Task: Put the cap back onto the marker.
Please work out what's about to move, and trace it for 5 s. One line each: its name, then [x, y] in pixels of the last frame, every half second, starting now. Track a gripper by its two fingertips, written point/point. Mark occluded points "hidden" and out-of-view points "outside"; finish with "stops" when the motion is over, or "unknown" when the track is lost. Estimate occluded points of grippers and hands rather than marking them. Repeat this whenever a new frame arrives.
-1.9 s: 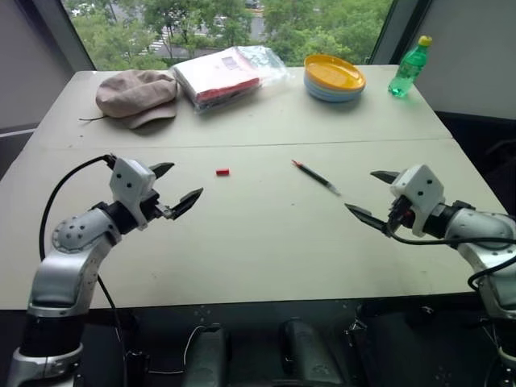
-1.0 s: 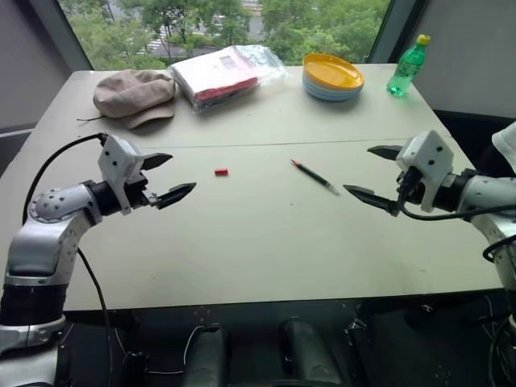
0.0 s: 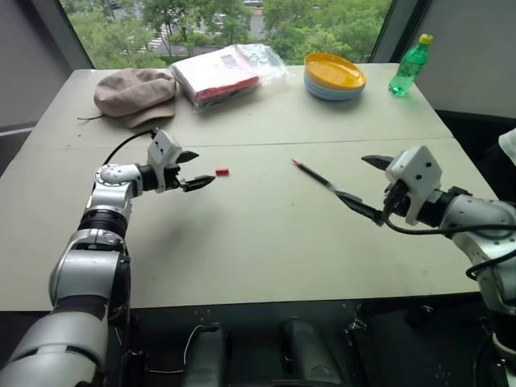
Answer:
small red marker cap: [223, 172] [223, 172] [224, 172] [226, 173] [228, 175] [223, 171] [225, 176] [214, 182] [212, 185] stops
left gripper: [199, 155]/[216, 177] [207, 159]/[224, 180] [212, 164]/[227, 182] [217, 170]/[226, 181] [222, 175]/[226, 180] [218, 174]/[221, 177] [220, 180]/[223, 183] [208, 186]/[211, 190] [206, 189]/[209, 193] stops
right gripper: [360, 157]/[334, 190] [372, 161]/[341, 193] [381, 164]/[348, 194] [381, 165]/[348, 196] [381, 165]/[349, 198] [361, 169]/[334, 202] [351, 147]/[324, 178] [335, 151]/[311, 170] [328, 158]/[307, 175] [320, 166]/[302, 181] [315, 173]/[307, 181]

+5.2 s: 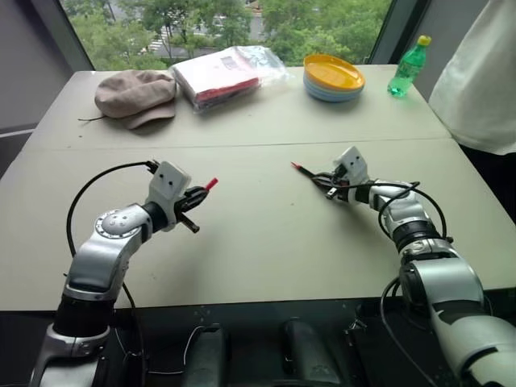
small red marker cap: [211, 184] [227, 180] [232, 181] [236, 184] [239, 185] [243, 185] [245, 187] [249, 191] stops
black marker with red tip: [316, 179] [311, 163] [297, 173] [288, 181] [286, 183] [283, 185] [281, 187] [280, 191] [279, 194] [276, 194] [274, 195]
left gripper: [205, 188]/[209, 191] [219, 181]/[223, 186] [225, 180]/[227, 185] [229, 182]/[230, 188] [232, 183]/[233, 189] [235, 184]/[236, 189] [237, 185]/[239, 191] [241, 189]/[242, 195] stops
right gripper: [314, 175]/[311, 179] [311, 160]/[309, 166] [299, 170]/[297, 176] [290, 178]/[289, 184] [287, 180]/[285, 186] [284, 182]/[282, 189] [282, 184]/[280, 190] [280, 188]/[280, 194] [280, 191]/[279, 197] stops

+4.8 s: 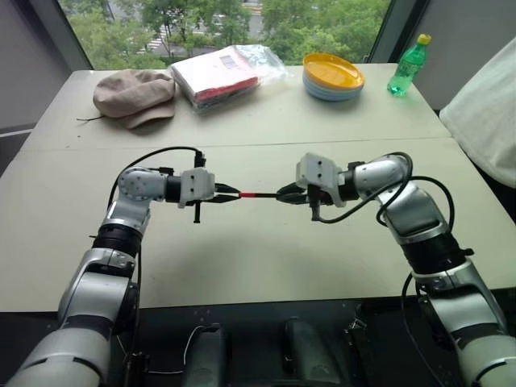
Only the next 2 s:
small red marker cap: [248, 195] [246, 192] [290, 187] [333, 183] [364, 183]
black marker with red tip: [275, 196] [273, 193] [312, 195] [351, 197] [374, 203]
left gripper: [240, 192]/[241, 198] [239, 185]/[241, 198] [237, 180]/[243, 199] [234, 174]/[245, 200] [233, 167]/[248, 199]
right gripper: [277, 192]/[276, 198] [276, 189]/[274, 195] [314, 191]/[312, 196] [353, 193]/[349, 197] [378, 198]/[373, 202]

